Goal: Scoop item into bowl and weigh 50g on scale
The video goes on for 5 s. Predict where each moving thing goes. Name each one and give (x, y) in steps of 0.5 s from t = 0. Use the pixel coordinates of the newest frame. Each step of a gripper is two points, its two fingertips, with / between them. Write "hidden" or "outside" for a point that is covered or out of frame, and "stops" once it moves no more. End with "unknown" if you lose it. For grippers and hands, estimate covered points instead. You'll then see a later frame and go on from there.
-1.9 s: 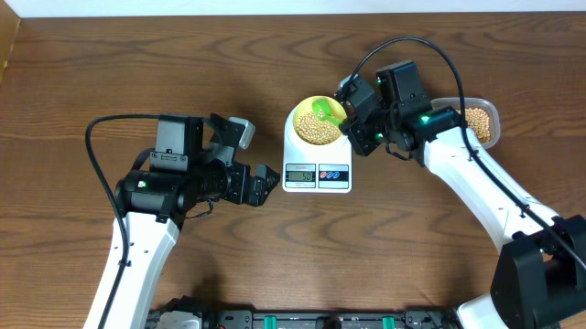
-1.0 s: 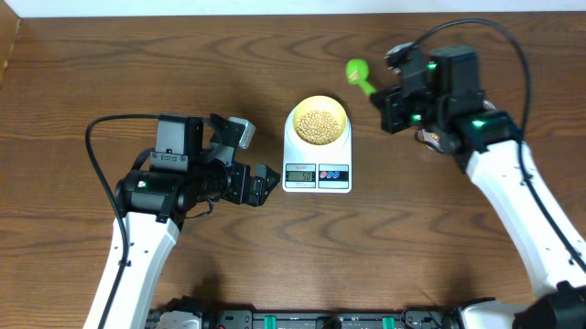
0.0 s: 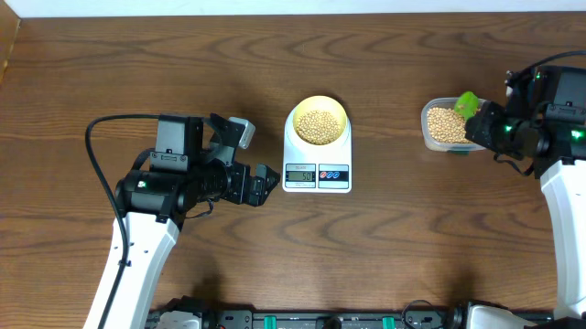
green plastic scoop: (471, 115) (477, 130) hidden hidden (466, 140) stops
robot's right gripper: (470, 125)/(470, 125) (477, 138)/(477, 138) (474, 137)/(474, 137) (462, 131)/(472, 135) (452, 127)/(482, 138) (456, 112)/(501, 128) (473, 107)/(524, 123) (463, 116)/(511, 133) (461, 120)/(509, 137) (460, 124)/(507, 142) (460, 130)/(508, 147)

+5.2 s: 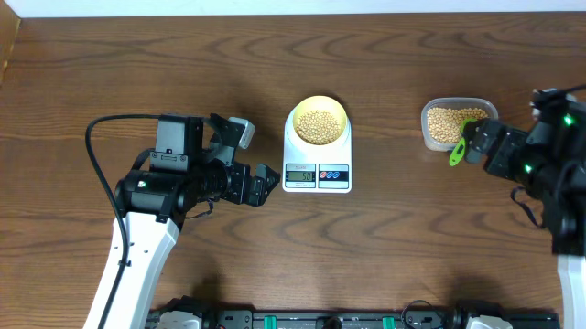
robot's right gripper: (467, 127)/(517, 144) (461, 143)/(515, 149) (442, 182)/(493, 181) (438, 193)/(489, 188) (448, 189)/(502, 188) (445, 190)/(498, 190) (443, 182)/(495, 183) stops

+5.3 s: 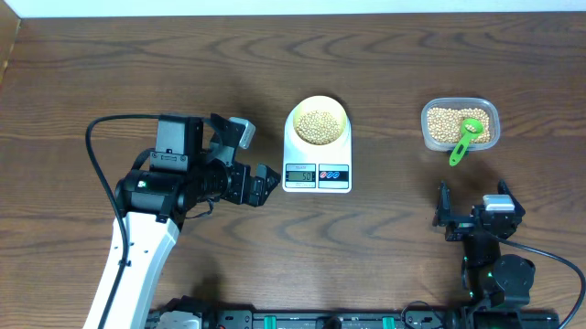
robot's left gripper: (239, 166)/(278, 179) (239, 167)/(278, 179) (237, 192)/(275, 202) (236, 195)/(275, 204) (228, 171)/(269, 188) (187, 168)/(238, 185) (169, 172)/(226, 187) (158, 174)/(217, 186) (159, 168)/(217, 179) (148, 174)/(205, 178) (148, 172)/(204, 175)

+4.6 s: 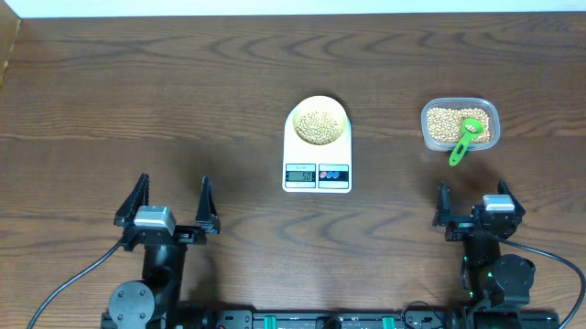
robot's left gripper: (148, 176)/(204, 179) (149, 172)/(204, 173) (144, 175)/(197, 172) (155, 183)/(203, 178) (157, 189)/(202, 182) stops

